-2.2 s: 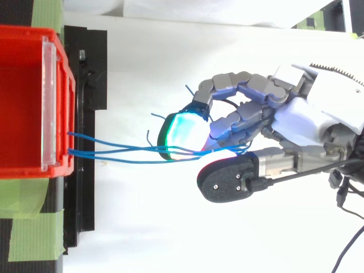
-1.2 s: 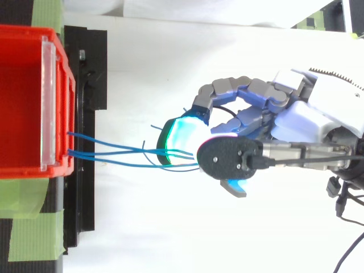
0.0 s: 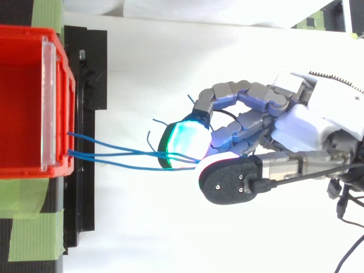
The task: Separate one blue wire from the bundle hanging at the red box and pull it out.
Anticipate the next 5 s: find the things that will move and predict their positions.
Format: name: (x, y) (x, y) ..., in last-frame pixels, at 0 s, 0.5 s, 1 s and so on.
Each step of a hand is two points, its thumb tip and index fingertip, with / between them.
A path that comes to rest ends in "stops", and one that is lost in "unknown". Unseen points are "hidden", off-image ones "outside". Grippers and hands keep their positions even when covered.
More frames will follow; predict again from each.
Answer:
blue wire: (176, 154) (176, 155) (176, 157) (175, 160) (188, 118) (192, 107) (190, 115) (188, 124) (187, 128) (187, 132) (187, 134)
blue wire: (171, 158) (171, 160) (171, 161) (171, 164) (182, 122) (187, 110) (184, 117) (182, 124) (182, 128) (183, 132) (182, 135)
blue wire: (169, 169) (169, 171) (168, 172) (168, 174) (180, 134) (183, 127) (182, 130) (182, 133) (181, 138) (181, 144) (181, 146)
robot hand: (202, 176)/(180, 162) (200, 173)/(179, 163) (198, 171)/(178, 165) (196, 172)/(177, 167) (224, 129)/(197, 126) (234, 113)/(202, 118) (227, 124)/(201, 122) (219, 134)/(201, 125) (220, 144)/(199, 132) (222, 153)/(198, 139) (222, 150)/(197, 141)

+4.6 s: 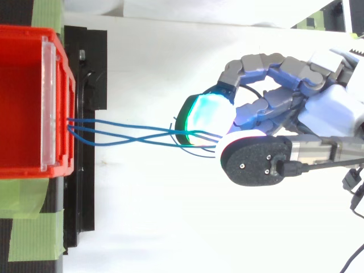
robot hand: (222, 155)/(197, 140) (222, 149)/(197, 141) (222, 150)/(197, 141) (221, 155)/(198, 140) (221, 160)/(198, 140) (220, 157)/(198, 140) (220, 152)/(198, 139) (219, 155)/(198, 139) (219, 163)/(198, 139) (222, 172)/(197, 138) (222, 167)/(197, 139)

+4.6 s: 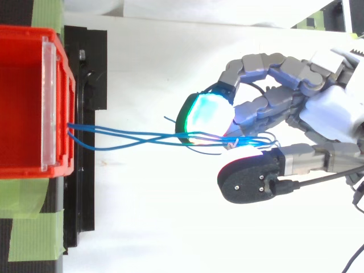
robot hand: (223, 174)/(197, 138) (221, 166)/(197, 139) (220, 157)/(197, 139) (219, 155)/(197, 139) (218, 161)/(197, 139) (218, 162)/(197, 139) (218, 161)/(197, 139) (218, 158)/(197, 139) (218, 155)/(197, 139) stops

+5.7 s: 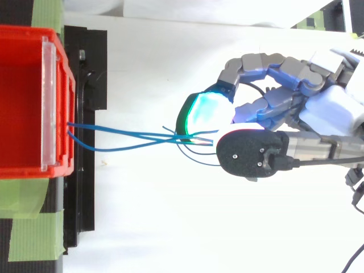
blue wire: (185, 136) (185, 121) (186, 119) (186, 119) (186, 119) (186, 119) (186, 118) (187, 117) (186, 118) stops
robot hand: (219, 148)/(198, 138) (227, 135)/(198, 139) (227, 142)/(199, 138) (225, 141)/(199, 138) (223, 140)/(199, 138) (223, 137)/(200, 138) (224, 135)/(201, 139) (225, 132)/(202, 139) (224, 133)/(202, 140) (224, 135)/(203, 141) (223, 137)/(203, 140)

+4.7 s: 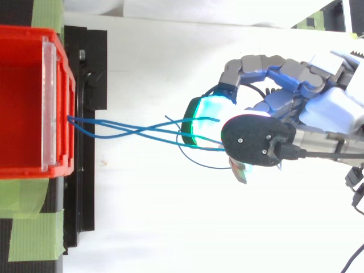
blue wire: (185, 120) (184, 121) (183, 113) (184, 114) (186, 120) (193, 127) (203, 133) (202, 142) (199, 151) (196, 160) (196, 162)
blue wire: (180, 133) (179, 132) (176, 125) (173, 130) (173, 140) (176, 152) (178, 157) (177, 162) (175, 167) (174, 172) (173, 174)
blue wire: (181, 144) (179, 142) (171, 133) (155, 134) (133, 141) (129, 142) stops
robot hand: (224, 136)/(203, 142) (222, 137)/(203, 140) (220, 131)/(204, 126) (226, 130)/(212, 120) (236, 133)/(227, 118) (258, 134)/(246, 123) (278, 140)/(263, 130) (281, 147)/(263, 137) (280, 154)/(260, 144) (279, 161)/(257, 151) (279, 163)/(256, 152)

